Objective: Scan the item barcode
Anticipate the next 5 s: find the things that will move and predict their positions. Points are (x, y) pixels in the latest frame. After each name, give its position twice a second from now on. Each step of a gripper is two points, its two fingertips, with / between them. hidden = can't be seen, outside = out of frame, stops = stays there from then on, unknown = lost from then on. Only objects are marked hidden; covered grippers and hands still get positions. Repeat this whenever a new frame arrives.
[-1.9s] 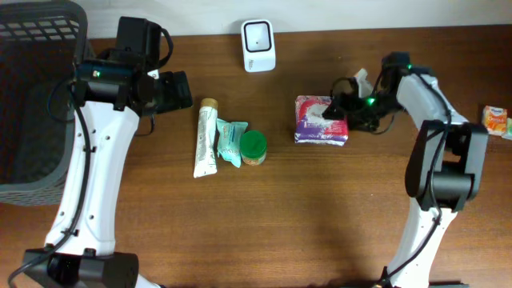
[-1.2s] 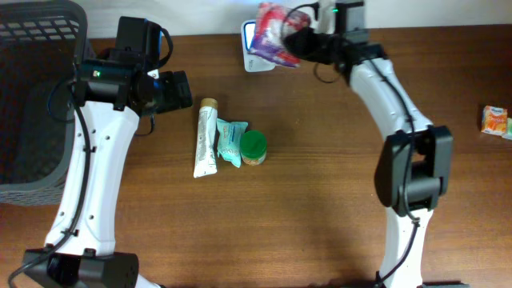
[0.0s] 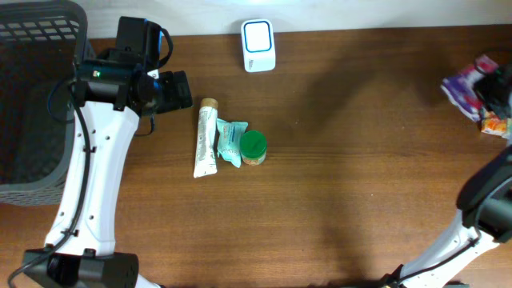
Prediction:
purple and red packet: (472, 88) (460, 105) (466, 110) stops
jar with green lid: (253, 148) (253, 148) (253, 148) (253, 148) (253, 148) (264, 144) (287, 137) (303, 133) (301, 129) (305, 130) (307, 134)
right gripper: (475, 86)/(479, 94) (469, 100)/(474, 110) (470, 66)/(485, 83) (271, 122)/(282, 132) (236, 140)/(253, 155) (248, 142)/(267, 153) (274, 132)/(297, 140) (293, 118)/(317, 130) (289, 114)/(313, 133) (296, 110)/(322, 130) (295, 122)/(322, 132)

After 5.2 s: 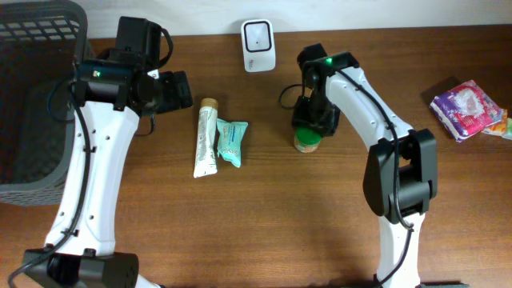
jar with green lid: (307, 136) (313, 133) (315, 132) (316, 133) (315, 120) (297, 96) (282, 85) (281, 79) (277, 48) (265, 16) hidden
right gripper: (295, 126)/(322, 133) (301, 125)/(324, 132) (304, 119)/(327, 132) (304, 118)/(328, 135) (310, 107)/(329, 127) (303, 82)/(312, 108) (292, 70)/(297, 100) (287, 67)/(295, 92) (275, 43)/(290, 56) (261, 16)/(279, 18) (288, 17)/(307, 17)

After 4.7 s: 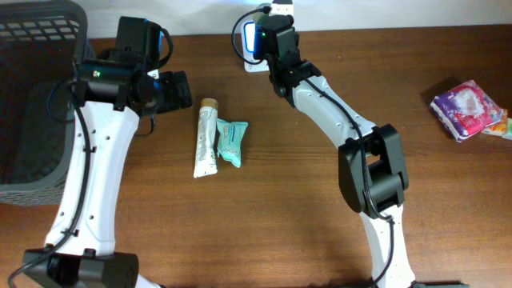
jar with green lid: (267, 18) hidden (439, 61) (428, 76) (425, 80) stops
teal wipes pouch: (230, 142) (230, 142) (230, 142) (230, 142) (230, 142) (230, 142) (230, 142) (230, 142) (230, 142) (255, 145) (270, 146)
right gripper: (262, 18)/(281, 19) (306, 16)/(325, 16) (428, 56)/(448, 67) (420, 64)/(440, 80) (376, 71)/(397, 85) (318, 80)/(340, 89) (274, 105)/(295, 112) (230, 129)/(251, 135) (222, 139)/(237, 142) (243, 146)/(254, 147) (251, 149)/(262, 148)

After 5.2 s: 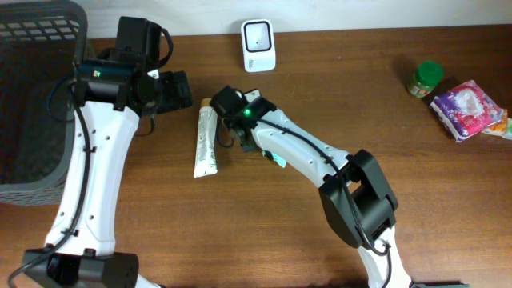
teal wipes pouch: (270, 146) (268, 140) (270, 136) (275, 133) (280, 131) (282, 130) (280, 131) (270, 129) (259, 126) (259, 127) (276, 123)
right gripper: (248, 147)/(260, 146) (241, 149)/(258, 151) (252, 143)/(270, 147) (277, 129)/(295, 136) (302, 116)/(321, 124) (287, 120)/(313, 125) (276, 128)/(292, 131) (272, 121)/(277, 123) (263, 110)/(271, 115) (251, 117)/(272, 122) (267, 114)/(282, 118)

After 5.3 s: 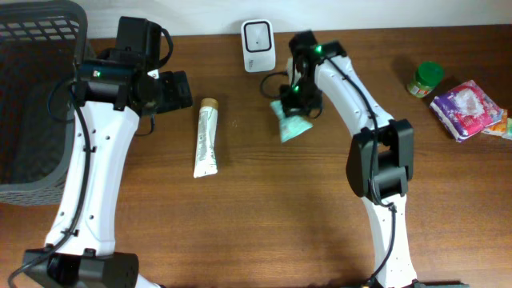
teal wipes pouch: (290, 120) (318, 121) (305, 129) (301, 127) (312, 125) (317, 126) (318, 128) (314, 130) (293, 79) (270, 22) (258, 90)
right gripper: (285, 110)/(292, 113) (304, 116)/(313, 118) (277, 138)/(292, 140) (272, 140)/(289, 144) (280, 137)/(297, 142) (288, 123)/(308, 125) (302, 117)/(327, 114) (310, 125)/(320, 125) (293, 74)/(296, 78) (272, 22)/(274, 30) (261, 46)/(268, 55)

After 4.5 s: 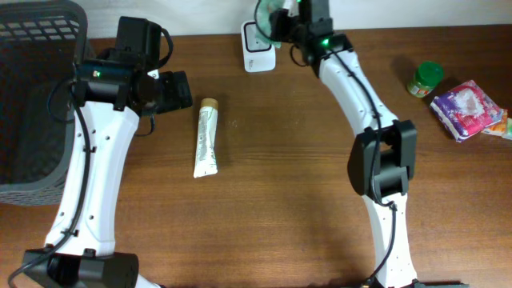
teal wipes pouch: (270, 22) (258, 90) (258, 90) (256, 52) (254, 14) (337, 41) (420, 68) (475, 96) (470, 98) stops
right gripper: (272, 22)/(274, 30) (261, 46)/(268, 55) (255, 88)/(261, 96) (255, 56)/(261, 60) (254, 23)/(261, 25) (336, 44)/(342, 47) (417, 65)/(424, 69) (472, 77)/(486, 92) (400, 62)/(422, 80) (272, 78)/(285, 86) (210, 124)/(238, 130)

